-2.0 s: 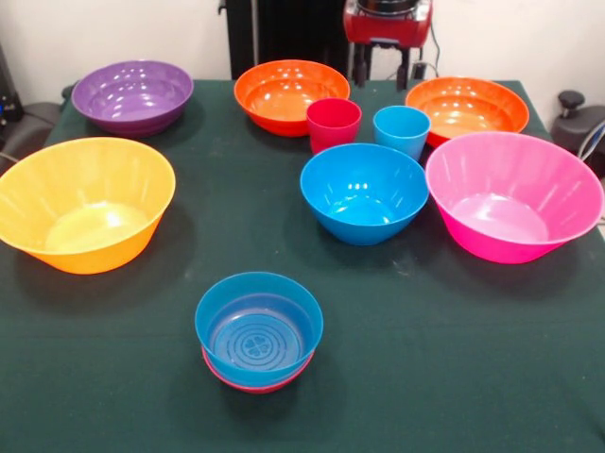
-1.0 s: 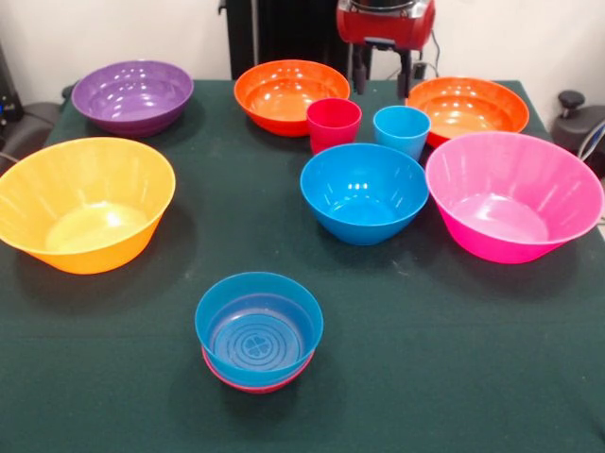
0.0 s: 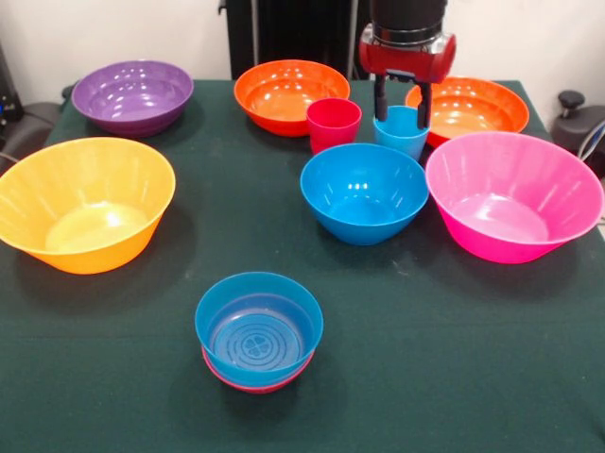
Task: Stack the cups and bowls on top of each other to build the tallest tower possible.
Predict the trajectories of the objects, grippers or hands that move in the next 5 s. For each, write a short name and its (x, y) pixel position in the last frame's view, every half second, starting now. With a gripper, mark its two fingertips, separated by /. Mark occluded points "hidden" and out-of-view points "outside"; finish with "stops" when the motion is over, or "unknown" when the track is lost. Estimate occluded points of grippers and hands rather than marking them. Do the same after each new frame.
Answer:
gripper: (419, 127)/(389, 120) (424, 130)/(394, 123) (426, 128)/(396, 121) (440, 114)/(409, 107) (435, 114)/(405, 108) (428, 114)/(398, 108) (426, 94)/(398, 88) (415, 91)/(388, 85) (389, 100)/(364, 92) (378, 102)/(354, 94) (379, 102)/(355, 94)

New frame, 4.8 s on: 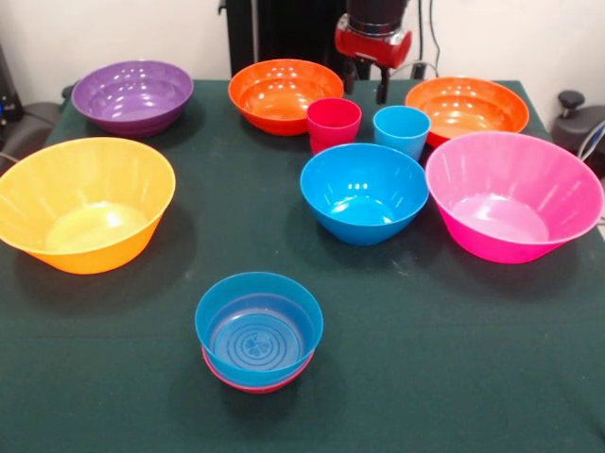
gripper: (378, 102)/(354, 94) (383, 101)/(358, 94) (387, 99)/(362, 92) (391, 87)/(365, 80) (387, 82)/(361, 74) (378, 93)/(351, 84) (371, 98)/(343, 88) (377, 94)/(347, 84) (401, 101)/(368, 93) (429, 114)/(394, 107) (440, 125)/(404, 119)

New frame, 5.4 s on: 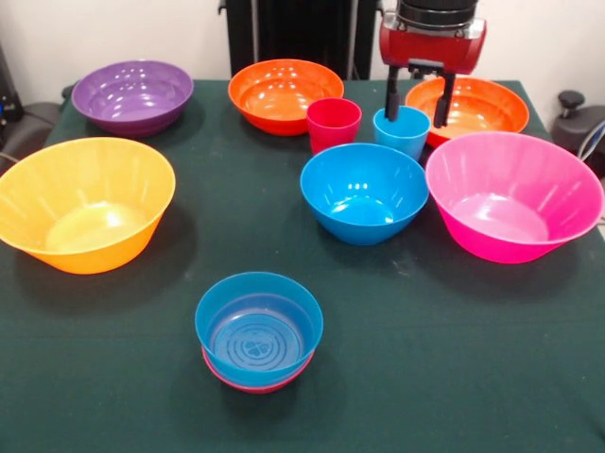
gripper: (437, 125)/(401, 120) (412, 123)/(378, 117) (379, 116)/(346, 109) (372, 107)/(341, 101) (385, 106)/(353, 102) (393, 112)/(362, 109) (391, 126)/(361, 122) (389, 130)/(360, 126) (391, 122)/(362, 118) (393, 111)/(364, 108) (392, 113)/(363, 110)

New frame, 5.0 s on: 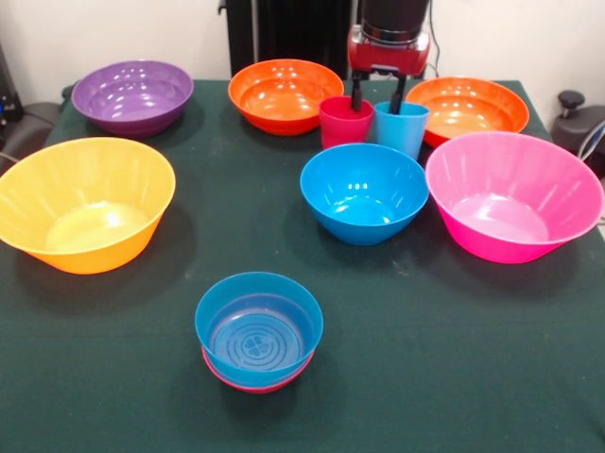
red cup: (345, 126) (343, 124) (339, 125) (338, 128) (342, 127) (352, 113) (355, 93) (352, 78) (345, 68) (340, 69) (341, 90)
light blue cup: (400, 131) (396, 130) (391, 132) (390, 137) (394, 137) (401, 129) (406, 111) (406, 98) (401, 90) (400, 93) (408, 118)
gripper: (392, 113)/(363, 110) (386, 122)/(358, 118) (375, 136)/(358, 134) (368, 141)/(367, 141) (370, 140)/(370, 140) (378, 125)/(378, 125) (384, 105)/(384, 105) (381, 88)/(381, 88) (377, 81)/(377, 81) (371, 82)/(371, 82) (378, 104)/(378, 104)

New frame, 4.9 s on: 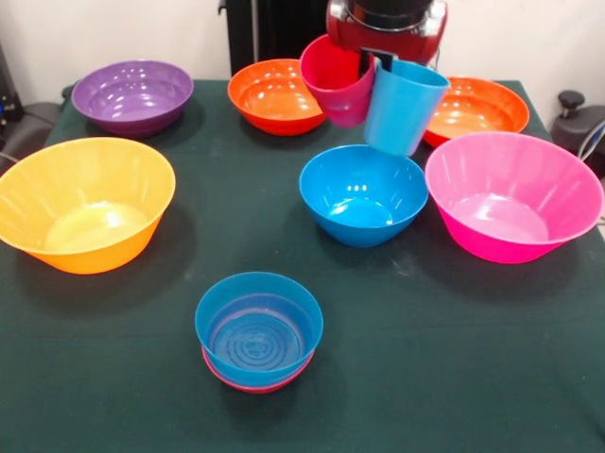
red cup: (338, 79) (350, 132) (333, 191) (301, 227) (249, 246) (214, 269) (220, 277) (231, 275) (238, 277) (235, 293) (219, 293)
light blue cup: (404, 107) (423, 165) (412, 228) (385, 264) (338, 279) (304, 300) (311, 308) (319, 301) (324, 300) (320, 312) (304, 312)
gripper: (375, 97)/(375, 97) (393, 155)/(393, 155) (383, 215)/(383, 215) (354, 246)/(354, 246) (303, 263)/(303, 263) (267, 284)/(267, 284) (274, 293)/(274, 293) (280, 290)/(280, 290) (288, 287)/(288, 287) (286, 302)/(286, 302) (270, 303)/(270, 303)

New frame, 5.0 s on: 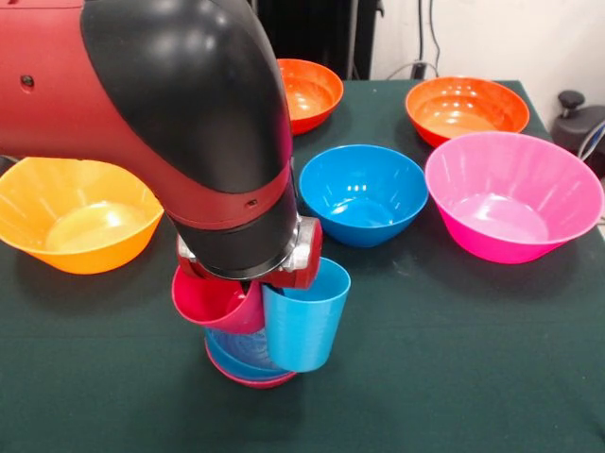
red cup: (219, 293) (207, 278) (190, 256) (178, 249) (186, 258) (205, 263) (216, 264) (220, 278) (227, 282) (222, 312) (216, 344)
light blue cup: (304, 312) (294, 300) (278, 278) (264, 270) (270, 279) (288, 284) (300, 284) (303, 297) (313, 303) (310, 332) (306, 365)
blue bowl with clover pattern: (265, 325) (264, 326) (264, 327) (263, 326) (261, 326) (261, 324) (266, 323) (274, 324) (281, 327) (274, 353) (268, 375)
small red bowl: (261, 343) (261, 343) (261, 343) (261, 343) (263, 342) (266, 341) (270, 341) (278, 341) (282, 343) hidden hidden
gripper: (270, 303)/(270, 303) (262, 293)/(262, 293) (243, 267)/(243, 267) (223, 255)/(223, 255) (234, 271)/(234, 271) (257, 274)/(257, 274) (265, 275)/(265, 275) (269, 288)/(269, 288) (277, 293)/(277, 293) (277, 310)/(277, 310) (267, 352)/(267, 352)

